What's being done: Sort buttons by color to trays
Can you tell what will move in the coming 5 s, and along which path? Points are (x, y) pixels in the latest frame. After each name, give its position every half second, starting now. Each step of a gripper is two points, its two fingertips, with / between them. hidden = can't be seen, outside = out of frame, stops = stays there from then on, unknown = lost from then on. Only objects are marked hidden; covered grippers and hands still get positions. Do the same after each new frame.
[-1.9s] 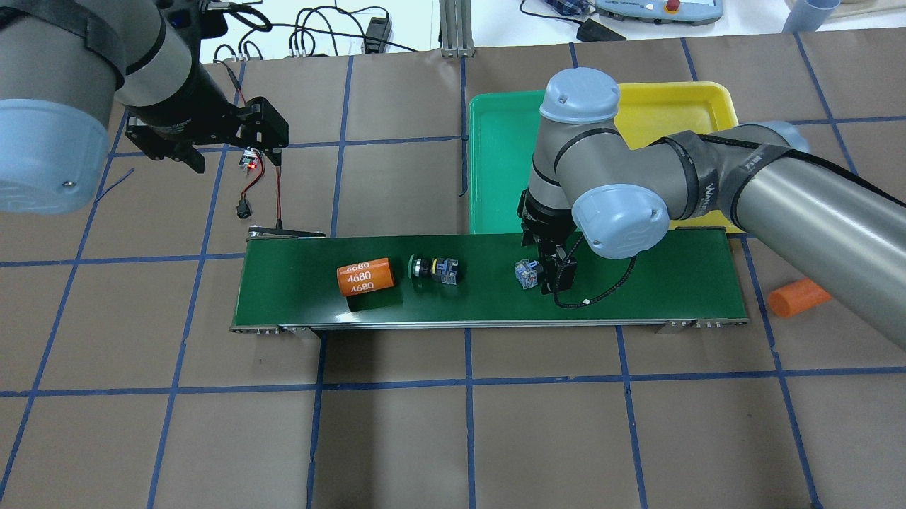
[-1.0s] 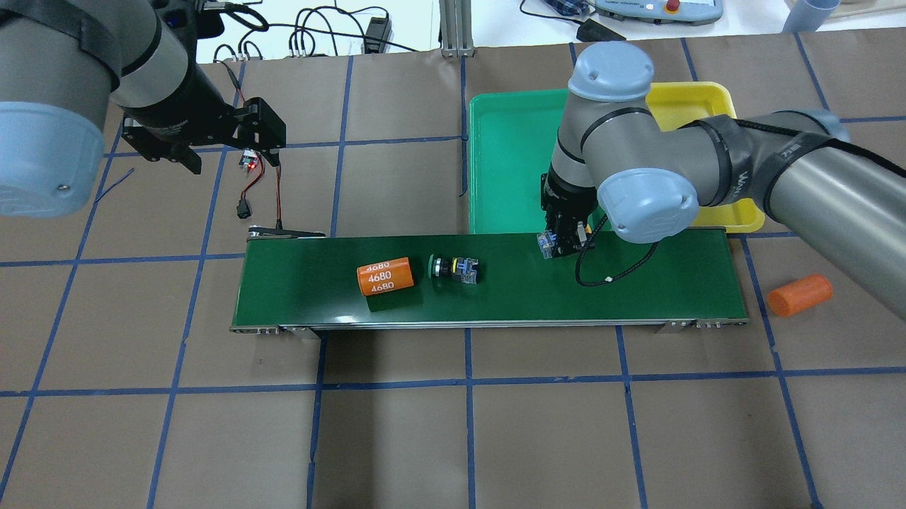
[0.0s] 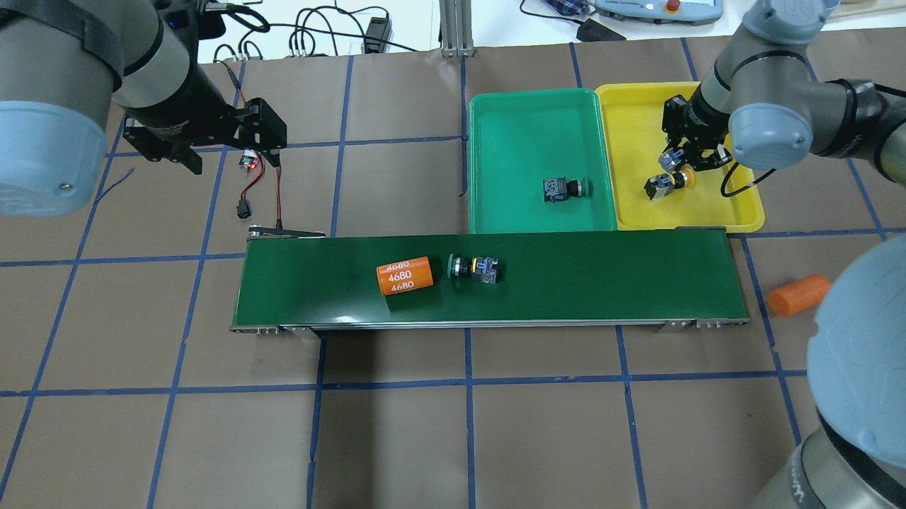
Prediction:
orange cylinder labeled 4680: (405, 276) (415, 276) (425, 276) (436, 275) (446, 274) (456, 274) (466, 274) (475, 274) (485, 274) (496, 274) (505, 274)
green push button: (474, 267) (484, 267) (495, 267) (505, 267) (515, 267) (524, 266) (534, 266) (543, 266) (552, 264) (560, 261) (563, 204)
yellow push button: (681, 154) (704, 163) (708, 171) (708, 171) hidden hidden hidden hidden hidden hidden hidden
robot's right gripper: (671, 151)/(682, 165) (697, 157)/(709, 170) (696, 144)/(730, 178) (702, 164)/(743, 210) (649, 214)/(686, 266) (590, 216)/(612, 267) (564, 228)/(582, 277) (560, 240)/(578, 287) (560, 254)/(578, 299) (564, 254)/(571, 271) (571, 185)/(578, 202)

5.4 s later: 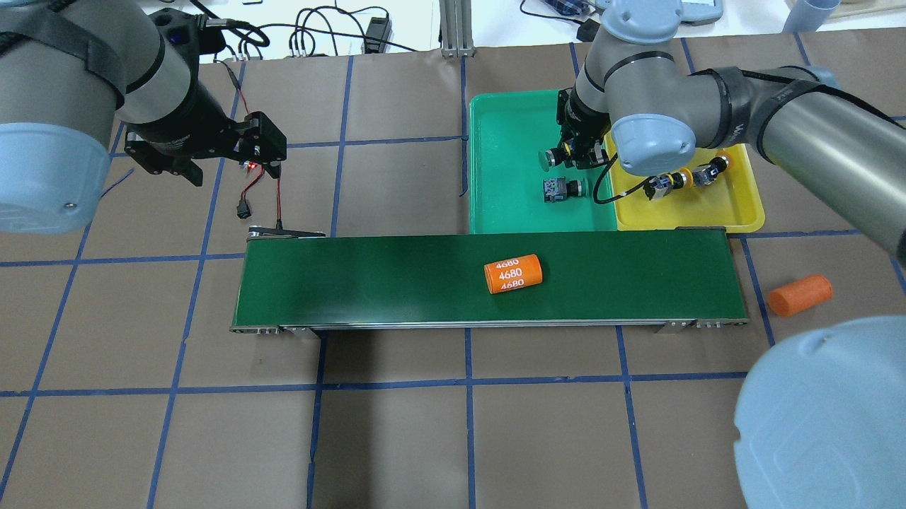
orange cylinder labeled 4680: (512, 273) (523, 273) (533, 273) (543, 273) (552, 273) (562, 273) (571, 273) (582, 272) (593, 271) (603, 271) (614, 271)
green push button: (565, 154) (533, 165) (500, 171) stops
robot's right gripper: (565, 147)/(572, 163) (541, 156)/(549, 173) (553, 119)/(576, 163) (617, 120)/(666, 160) (652, 152)/(725, 183) (647, 174)/(726, 172) (644, 182)/(720, 172) (629, 186)/(703, 179) (633, 187)/(708, 181) stops

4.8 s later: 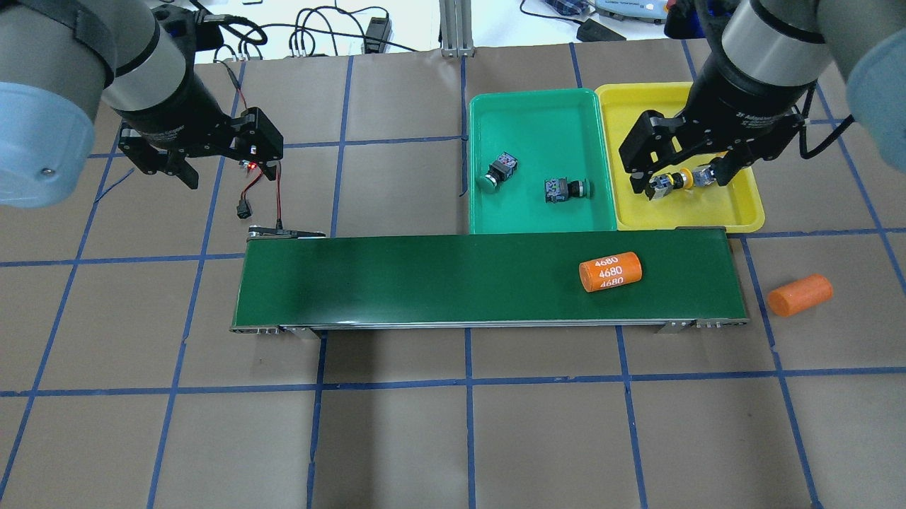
orange cylinder labeled 4680: (610, 271) (622, 271) (633, 271) (644, 271) (655, 270) (666, 270) (677, 270) (688, 270) (699, 270) (710, 269) (721, 269)
robot's right gripper: (637, 186)/(714, 179) (638, 185)/(716, 179) (639, 185)/(716, 178) (639, 185)/(716, 178) (638, 171)/(715, 164) (639, 174)/(717, 167) (643, 191)/(722, 185) (644, 203)/(723, 197) stops

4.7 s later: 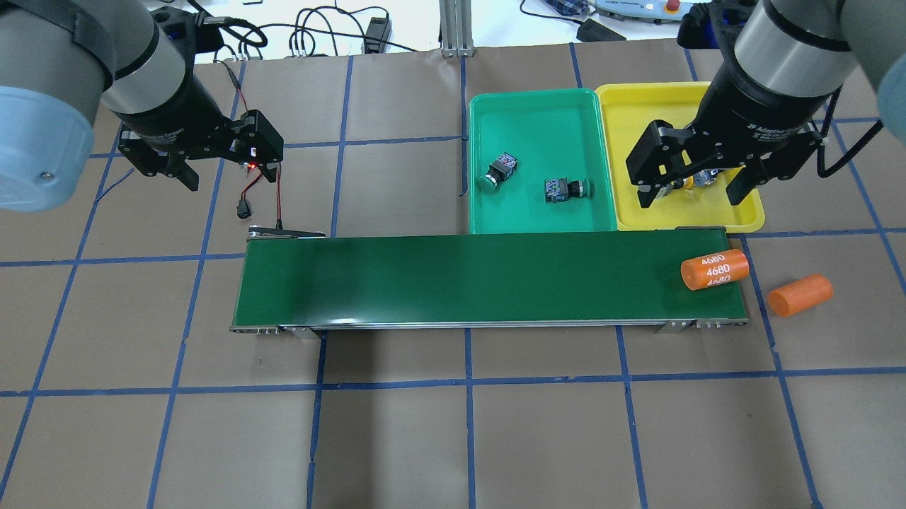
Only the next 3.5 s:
orange cylinder labeled 4680: (715, 269) (726, 269) (740, 268) (776, 263) (783, 259) stops
robot's right gripper: (645, 201)/(726, 198) (644, 200)/(726, 201) (644, 200)/(727, 200) (644, 199)/(727, 200) (644, 199)/(727, 200) (655, 203)/(739, 202) (666, 207)/(751, 204) (667, 207)/(753, 204)

